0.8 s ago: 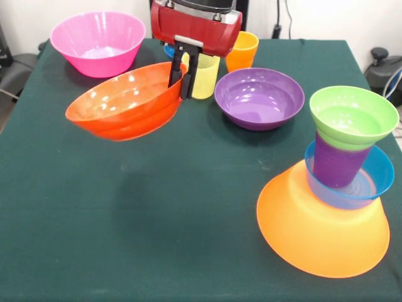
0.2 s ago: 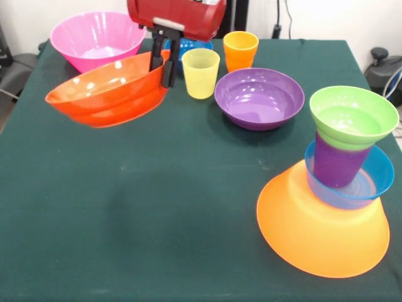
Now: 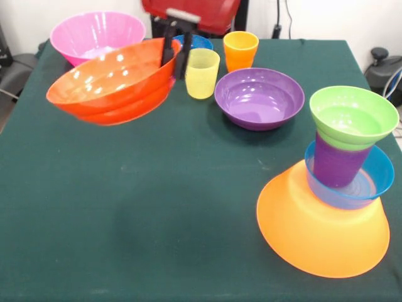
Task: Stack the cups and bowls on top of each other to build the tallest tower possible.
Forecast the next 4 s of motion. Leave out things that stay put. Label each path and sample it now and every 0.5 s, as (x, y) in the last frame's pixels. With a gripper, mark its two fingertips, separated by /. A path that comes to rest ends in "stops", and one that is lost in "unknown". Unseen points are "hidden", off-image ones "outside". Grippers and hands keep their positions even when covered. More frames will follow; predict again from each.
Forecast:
glossy red-orange bowl: (115, 82) (174, 40) (233, 11) (283, 36) (294, 63) (294, 59) (291, 49) (311, 49) (329, 51)
black two-finger gripper: (165, 66)/(178, 79) outside outside (353, 26)/(369, 33) (356, 58)/(372, 63) (353, 54)/(368, 59) (345, 44)/(360, 49) (363, 43)/(375, 49) (381, 44)/(393, 50)

